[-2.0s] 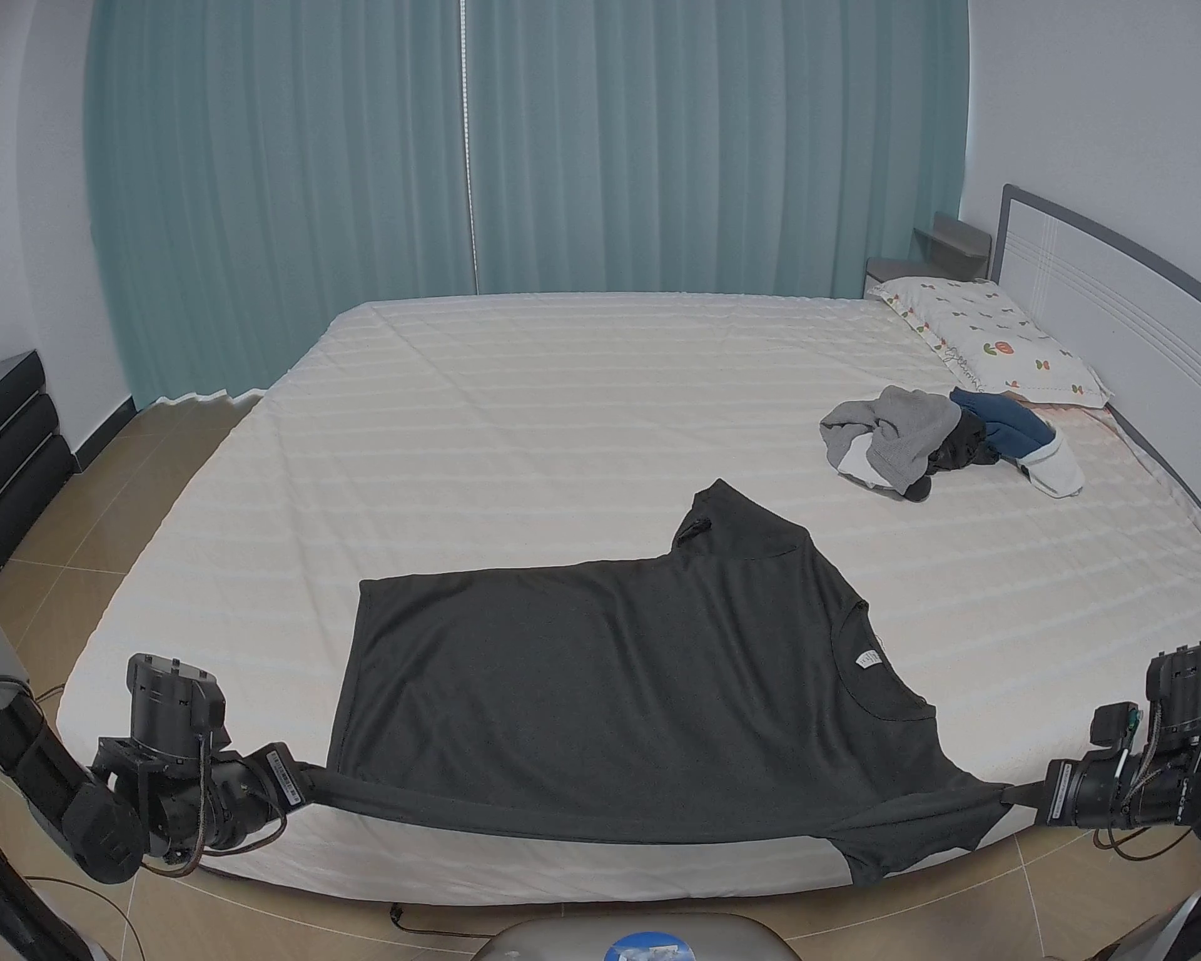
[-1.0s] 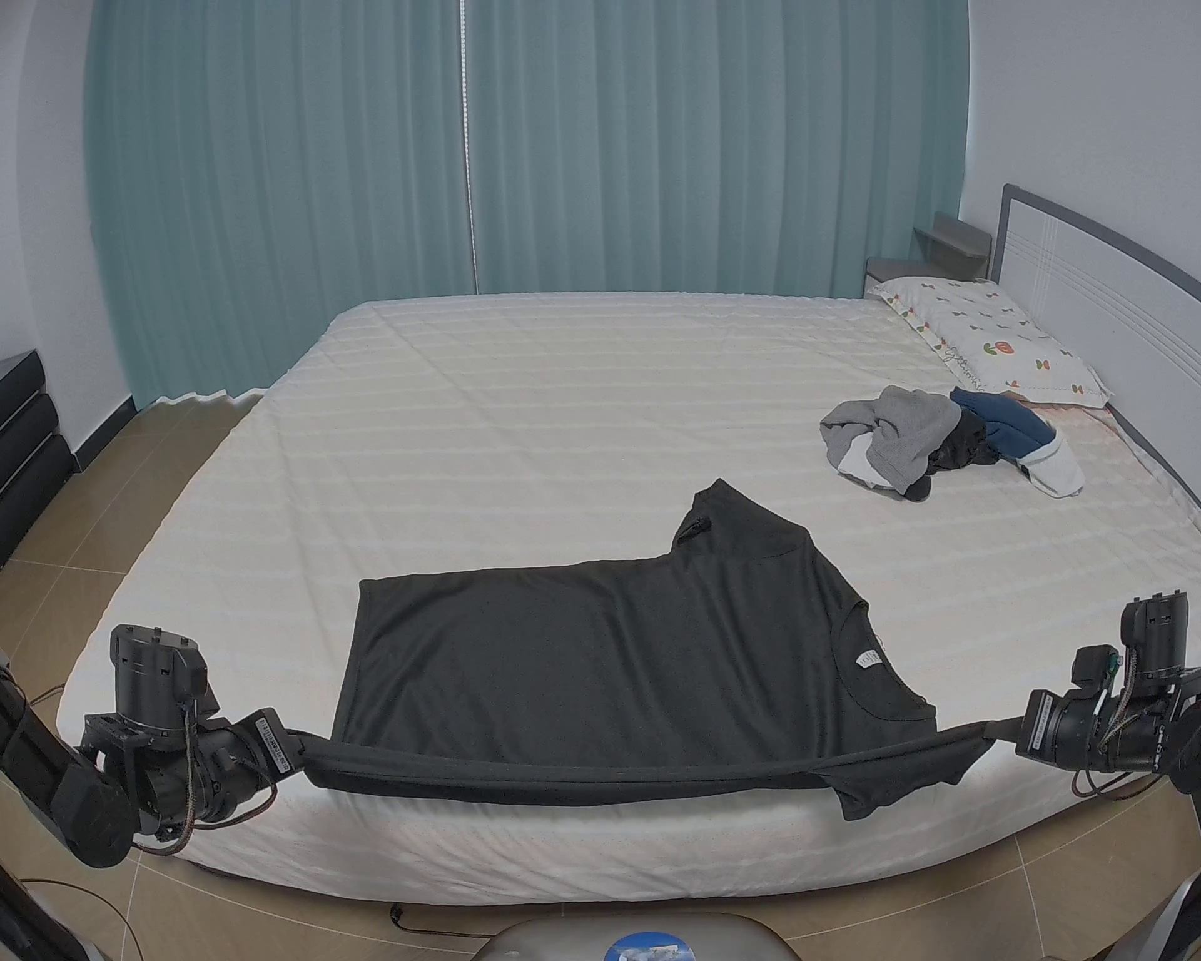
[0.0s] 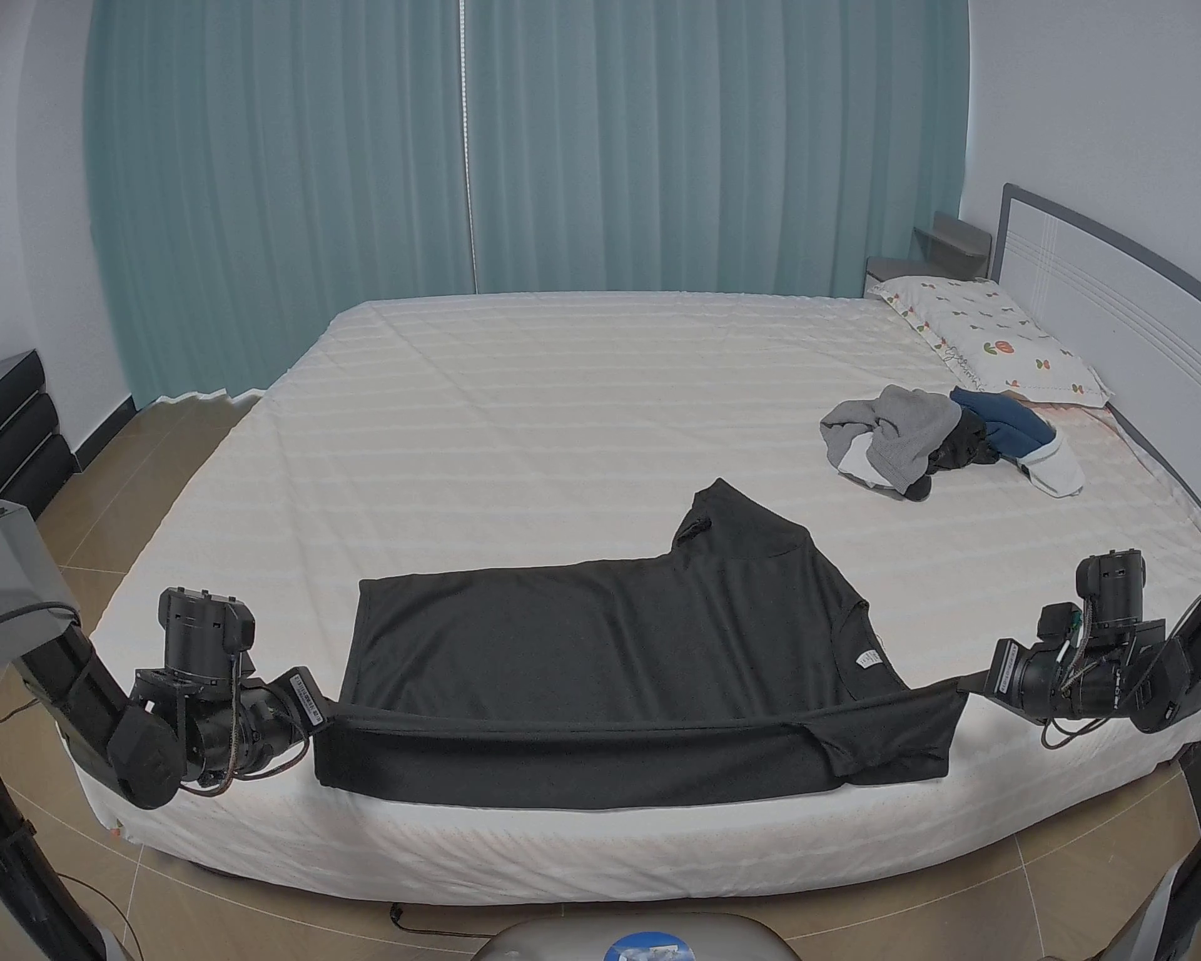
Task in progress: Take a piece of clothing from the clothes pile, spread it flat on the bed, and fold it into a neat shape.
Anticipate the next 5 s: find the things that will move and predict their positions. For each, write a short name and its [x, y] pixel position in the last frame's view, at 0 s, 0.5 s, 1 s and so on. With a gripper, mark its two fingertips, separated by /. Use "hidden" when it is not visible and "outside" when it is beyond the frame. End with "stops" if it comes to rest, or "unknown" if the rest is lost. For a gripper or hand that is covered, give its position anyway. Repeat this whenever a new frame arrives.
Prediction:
black T-shirt: [644, 674] [640, 668] [642, 668] [642, 667] [642, 666] [642, 666] [642, 666] [642, 666] [638, 666] [616, 668] [587, 671]
robot's left gripper: [316, 709]/[321, 706] [298, 710]/[303, 707] [310, 707]/[314, 704] [298, 701]/[303, 697] [305, 699]/[309, 696] [328, 685]/[333, 682] [346, 685]/[350, 681] [323, 708]/[383, 661] [317, 707]/[372, 649] [331, 719]/[388, 660] [345, 733]/[406, 677]
robot's right gripper: [964, 673]/[967, 675] [956, 662]/[959, 663] [970, 666]/[973, 667] [979, 680]/[982, 682] [979, 670]/[982, 672] [947, 647]/[949, 649] [923, 635]/[926, 637] [900, 607]/[942, 654] [921, 606]/[947, 668] [928, 633]/[949, 697] [919, 645]/[941, 707]

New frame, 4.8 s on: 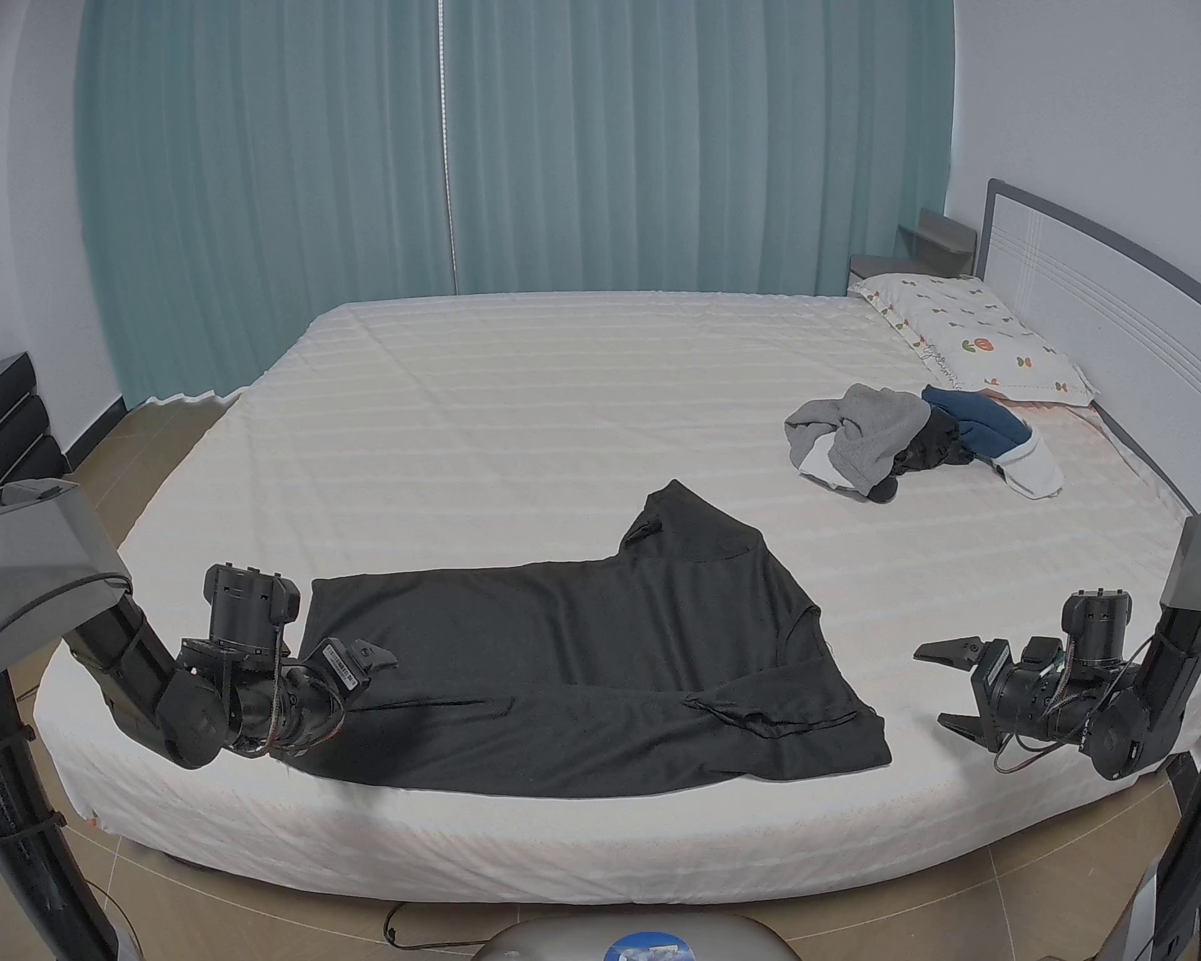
robot's left gripper: [336, 724]/[395, 666] [354, 730]/[414, 676] [341, 695]/[391, 636] [313, 647]/[344, 576] [287, 660]/[339, 607] [307, 676]/[367, 635] [304, 676]/[362, 639] [320, 663]/[323, 661] [299, 661]/[303, 658] stops
robot's right gripper: [920, 645]/[942, 708] [918, 649]/[940, 710] [917, 651]/[939, 712] [916, 653]/[938, 714] [916, 655]/[939, 715] [916, 656]/[939, 716] [915, 657]/[939, 716] [922, 642]/[947, 700] [871, 652]/[915, 690] [814, 621]/[865, 651] [782, 630]/[835, 654]

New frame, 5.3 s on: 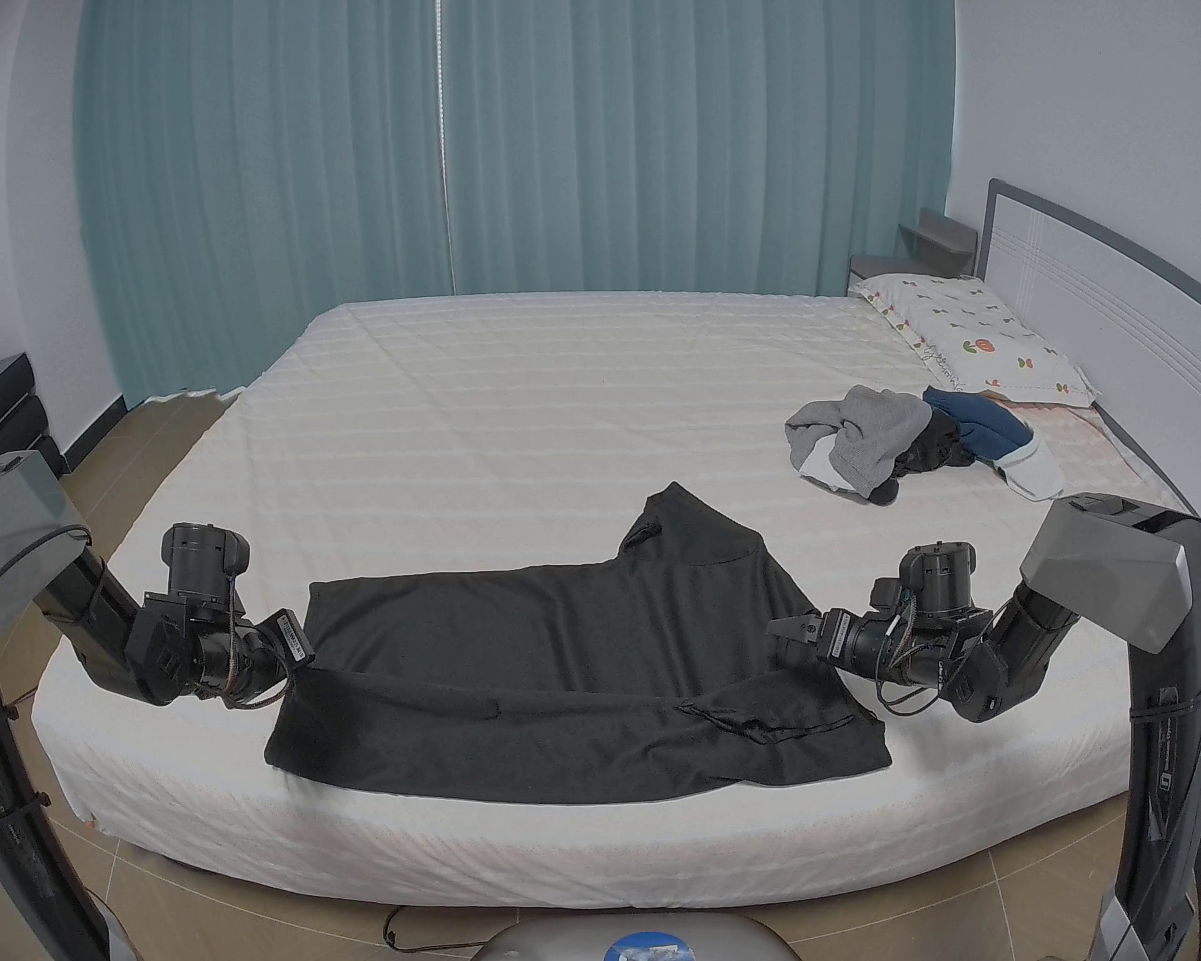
robot's left gripper: [296, 663]/[300, 660] [295, 662]/[299, 660] [295, 662]/[299, 659] [295, 662]/[299, 659] [291, 671]/[295, 668] [279, 669]/[283, 667] [271, 671]/[275, 669] [237, 687]/[242, 684] [220, 747]/[224, 745] [225, 776]/[229, 775] [234, 740]/[238, 739]
robot's right gripper: [773, 617]/[827, 641] [771, 610]/[824, 634] [768, 621]/[820, 645] [790, 642]/[815, 654] [822, 643]/[825, 645] [841, 638]/[844, 640] [857, 637]/[860, 638] [914, 691]/[917, 693] [927, 720]/[930, 721] [921, 767]/[924, 768] [899, 716]/[902, 717]

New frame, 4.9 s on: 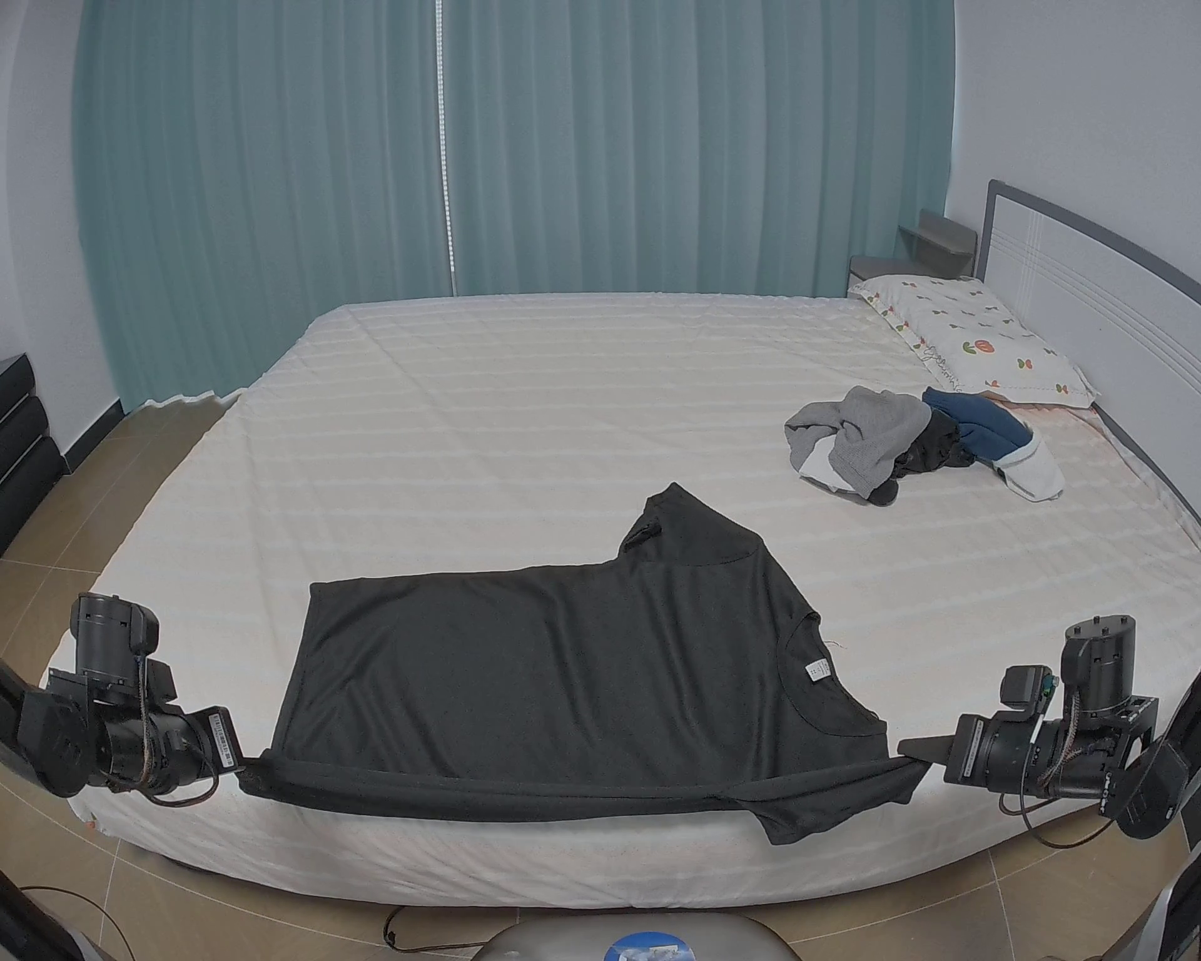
robot's left gripper: [232, 749]/[236, 748] [252, 712]/[257, 711] [274, 712]/[278, 710] [271, 723]/[303, 709] [250, 725]/[314, 684] [266, 745]/[319, 685] [275, 765]/[327, 705] [279, 775]/[331, 716] stops
robot's right gripper: [904, 731]/[908, 732] [874, 677]/[877, 679] [855, 671]/[858, 673] [835, 671]/[860, 682] [847, 635]/[891, 684] [816, 686]/[863, 746] [814, 698]/[871, 727] [799, 707]/[857, 721] [805, 712]/[862, 723] [844, 730]/[848, 731] [849, 721]/[852, 722]

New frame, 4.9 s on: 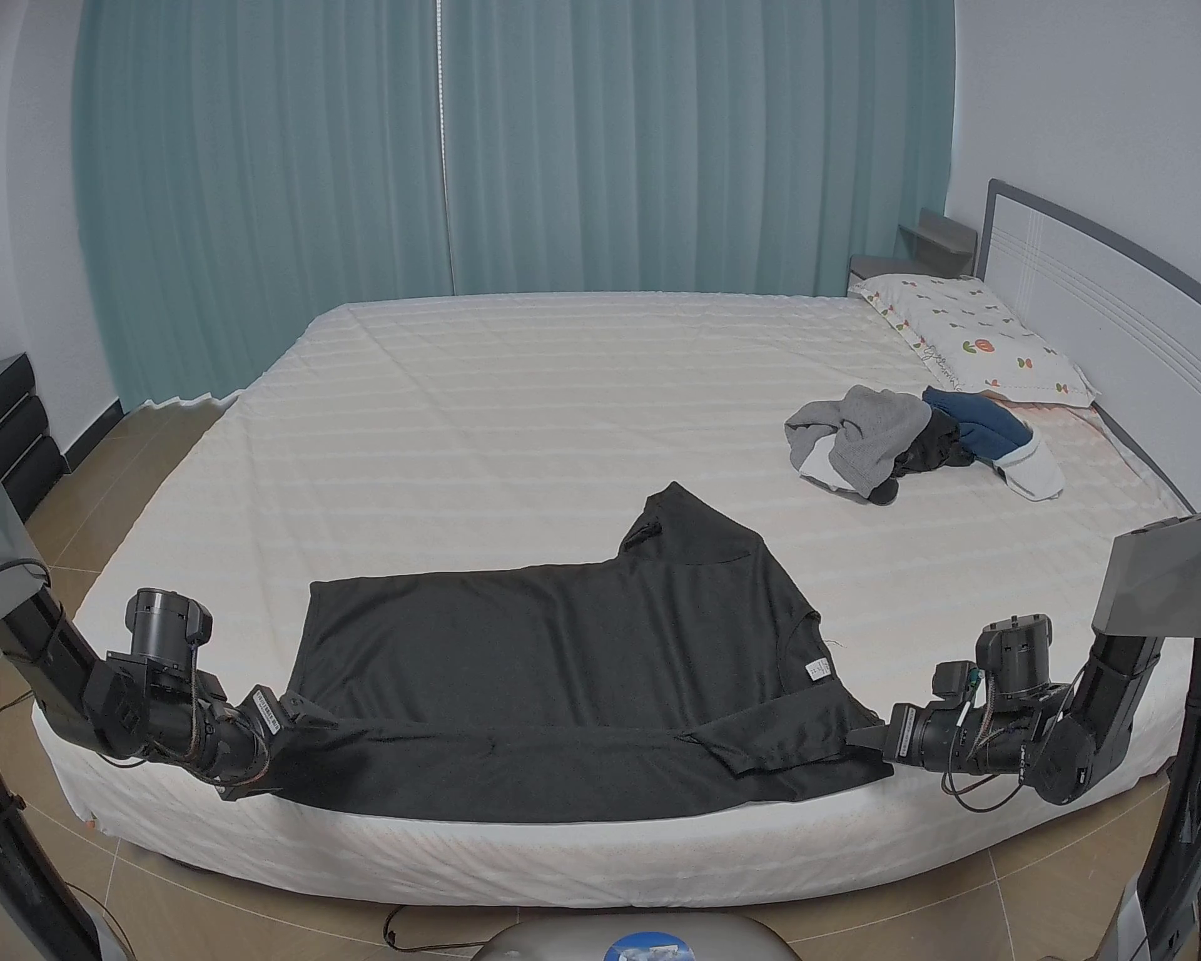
robot's left gripper: [281, 783]/[334, 725] [281, 784]/[334, 726] [281, 784]/[334, 727] [281, 785]/[334, 728] [281, 786]/[334, 729] [281, 787]/[334, 730] [288, 752]/[334, 688] [301, 723]/[330, 680] [297, 711]/[299, 707] [280, 727]/[310, 676] [267, 715]/[295, 638]
robot's right gripper: [851, 725]/[854, 726] [858, 723]/[860, 724] [861, 744]/[871, 751] [835, 687]/[885, 720] [813, 684]/[854, 710] [841, 698]/[844, 700] [829, 658]/[875, 695] [857, 638]/[892, 688] [860, 654]/[894, 703] [862, 662]/[896, 711] [870, 659]/[901, 707]

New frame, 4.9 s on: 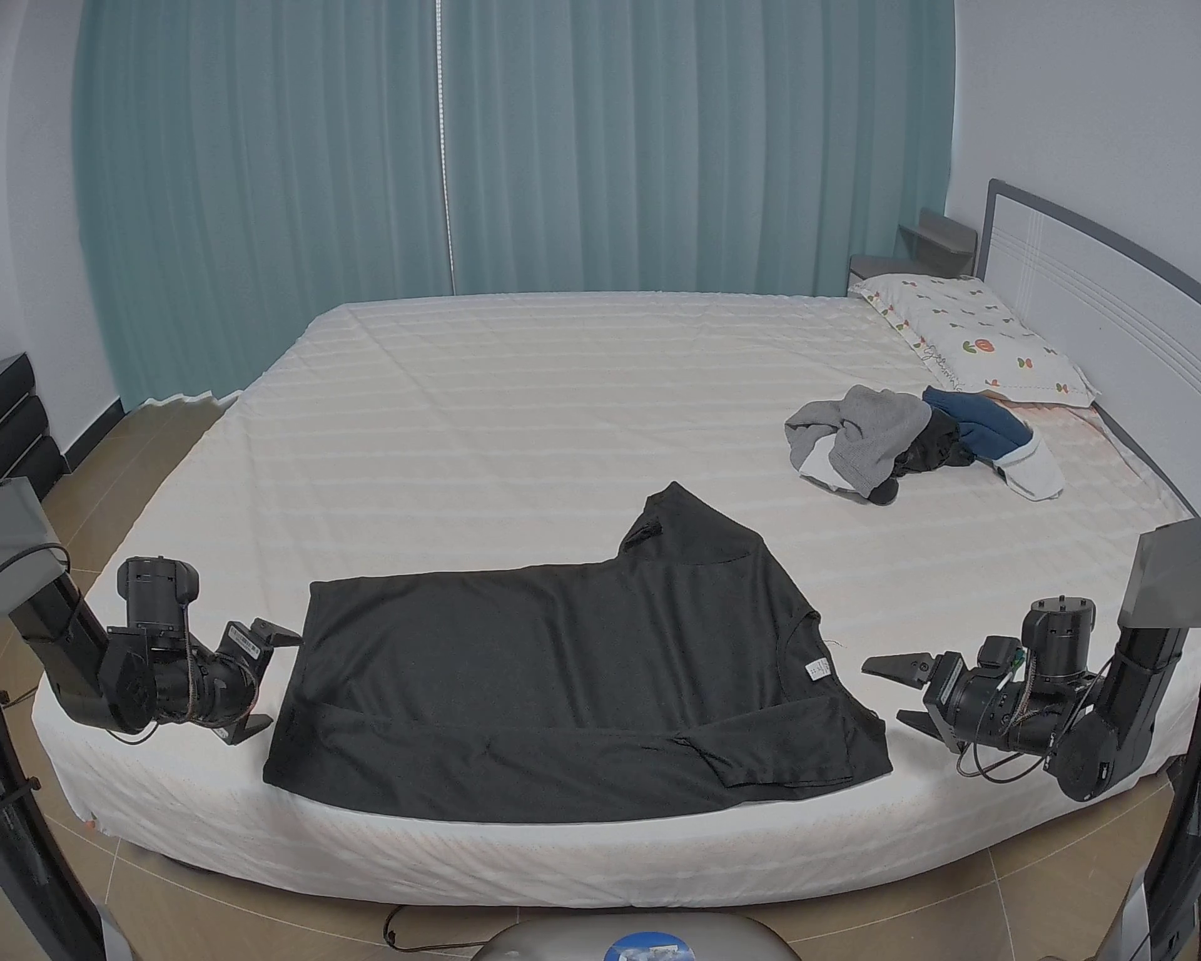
black T-shirt: [587, 685] [589, 685] [589, 685] [598, 687] [607, 689] [602, 693] [583, 696] [586, 697] [618, 703] [626, 728] [625, 753]

